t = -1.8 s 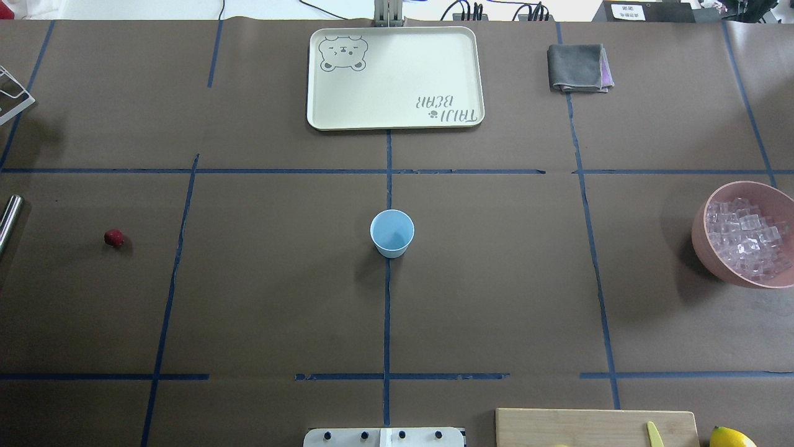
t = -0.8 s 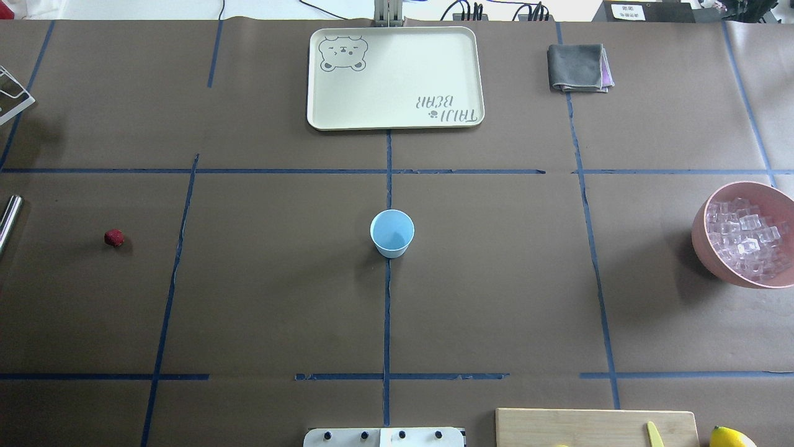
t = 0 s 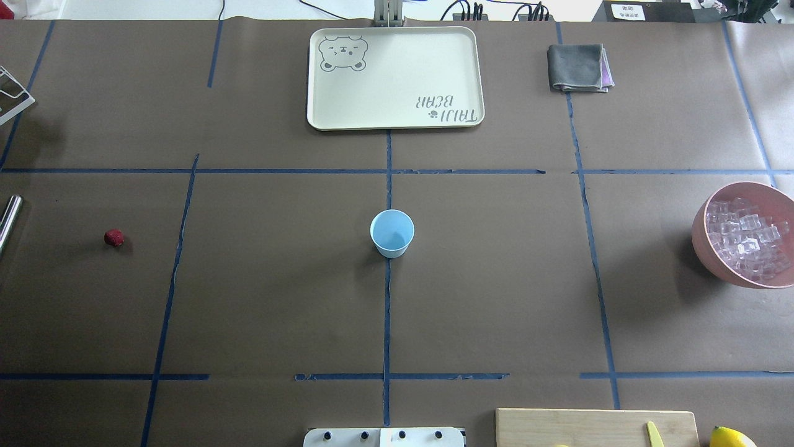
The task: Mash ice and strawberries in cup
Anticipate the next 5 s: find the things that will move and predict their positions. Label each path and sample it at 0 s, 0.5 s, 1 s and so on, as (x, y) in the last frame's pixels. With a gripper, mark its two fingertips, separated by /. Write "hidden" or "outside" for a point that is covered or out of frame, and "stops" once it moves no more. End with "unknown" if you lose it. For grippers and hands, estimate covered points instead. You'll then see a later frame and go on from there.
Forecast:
clear ice cube: (742, 245) (742, 245) (742, 245) (742, 245) (742, 245) (742, 245) (741, 245) (743, 241) (753, 228) (689, 184) (547, 178)
robot's right gripper: outside (774, 193)/outside (746, 212)/outside (738, 223)/(786, 231) (728, 238)/(776, 244) (727, 242)/(772, 248) (728, 246)/(766, 252) (730, 241)/(748, 243) (747, 226)/(760, 228) (692, 182)/(705, 183) (534, 167)/(548, 169)

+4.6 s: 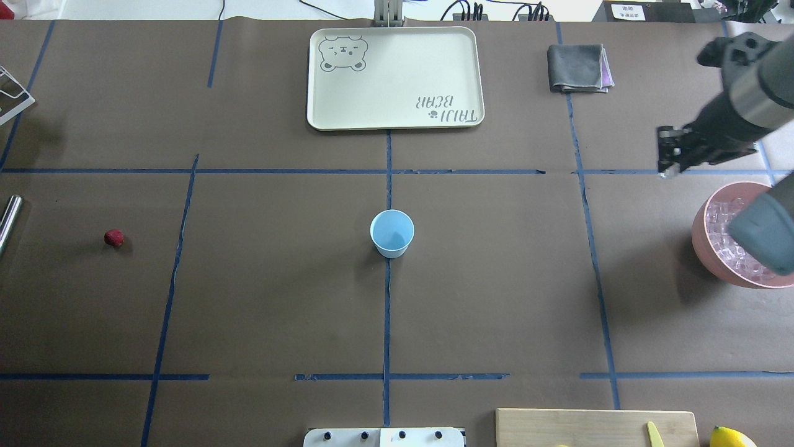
clear ice cube: (669, 171) (516, 179) (433, 204) (392, 218) (390, 220) (392, 220) (394, 231) (394, 237) stops
robot's right gripper: (661, 170)/(674, 172) (506, 173)/(519, 174) (409, 200)/(421, 203) (384, 220)/(395, 222) (385, 218)/(396, 220) (385, 217)/(398, 219) (383, 216)/(403, 219) (371, 212)/(415, 219) (370, 202)/(420, 212) (461, 174)/(516, 184) (622, 172)/(680, 173)

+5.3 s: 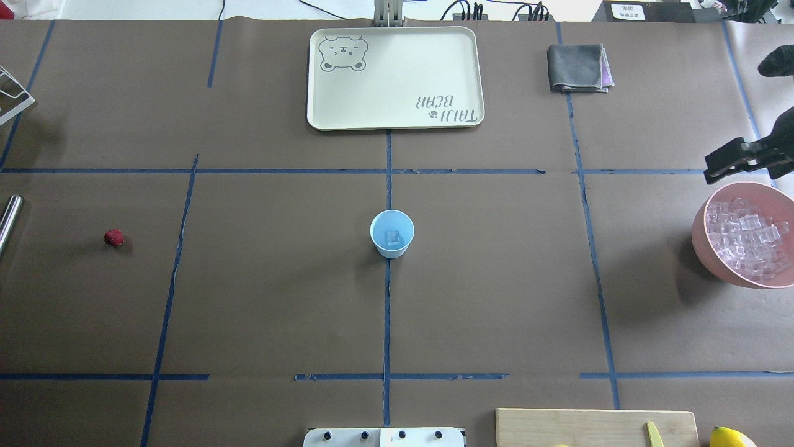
clear ice cube: (767, 236) (767, 236) (767, 236) (767, 236) (767, 236) (766, 237) (763, 240) (771, 240) (780, 241) (782, 237) (691, 196)
robot's right gripper: (703, 180)/(762, 175) (745, 204)/outside (750, 216)/outside (747, 228)/outside (744, 236)/outside (746, 239)/(787, 237) (751, 242)/(785, 239) (753, 242)/(782, 240) (766, 239)/(778, 238) (782, 236)/outside (685, 186)/(698, 185)

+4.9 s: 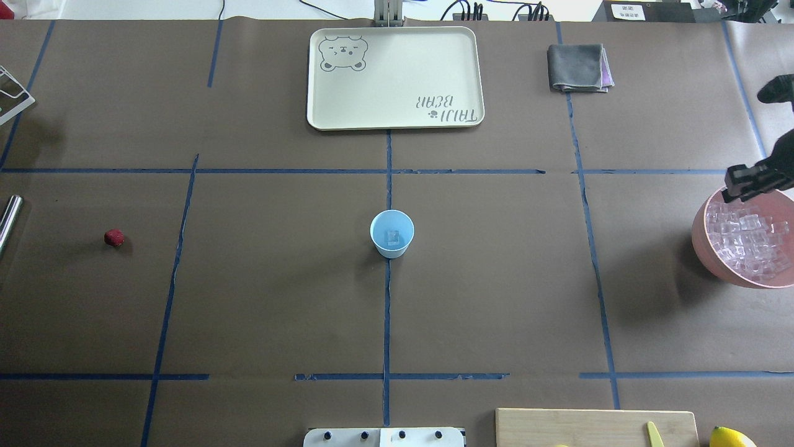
clear ice cube: (731, 200) (565, 182) (489, 194) (424, 209) (385, 221) (391, 229) (396, 236) stops
robot's right gripper: (720, 198)/(733, 197) (554, 175)/(568, 176) (413, 206)/(425, 208) (377, 221)/(389, 222) (382, 223)/(394, 225) (386, 225)/(399, 227) (374, 223)/(406, 227) (365, 217)/(415, 224) (416, 186)/(470, 194) (567, 166)/(626, 170) (708, 180)/(764, 178)

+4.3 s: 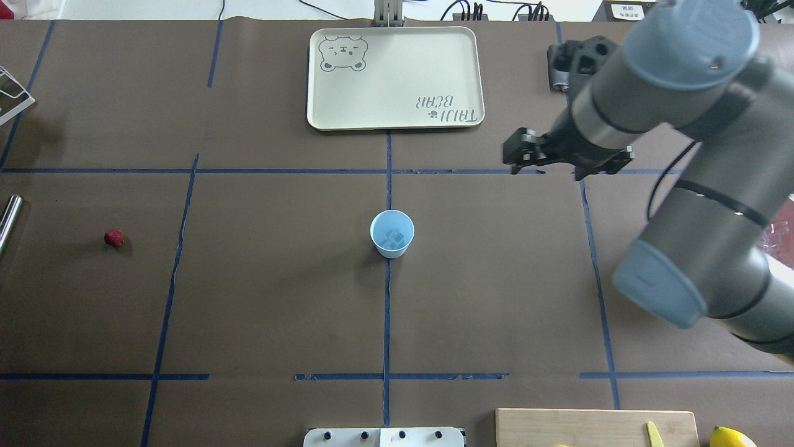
clear ice cube: hidden hidden hidden (748, 223) (748, 223) (748, 223) (748, 223) (748, 223) (757, 215) (712, 184) (576, 180)
robot's right gripper: (509, 170)/(566, 176) (670, 172)/(728, 172) (749, 200)/outside (744, 208)/(793, 208) (730, 224)/(777, 225) (727, 225)/(766, 226) (722, 218)/(760, 218) (731, 222)/(759, 222) (750, 214)/(762, 214) (711, 180)/(725, 181) (563, 169)/(577, 170)

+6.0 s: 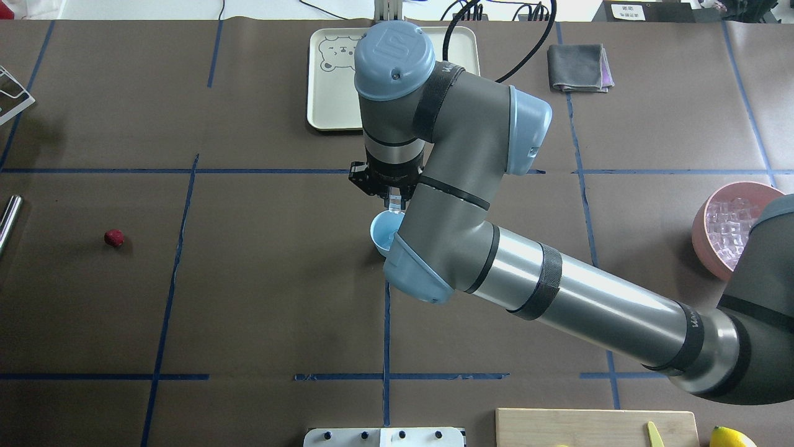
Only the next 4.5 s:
clear ice cube: (395, 200) (392, 211) (390, 219) (388, 237) stops
robot's left gripper: outside outside outside outside outside outside outside/(50, 187) (70, 216)/(117, 215) (90, 232)/(135, 232) (97, 235)/(136, 235)
robot's right gripper: (389, 204)/(401, 205) (384, 215)/(396, 217) (383, 219)/(396, 220) (373, 217)/(402, 219) (360, 201)/(413, 207) (420, 151)/(475, 159) (597, 109)/(651, 105) (738, 118)/(789, 110) (781, 144)/outside (783, 144)/outside

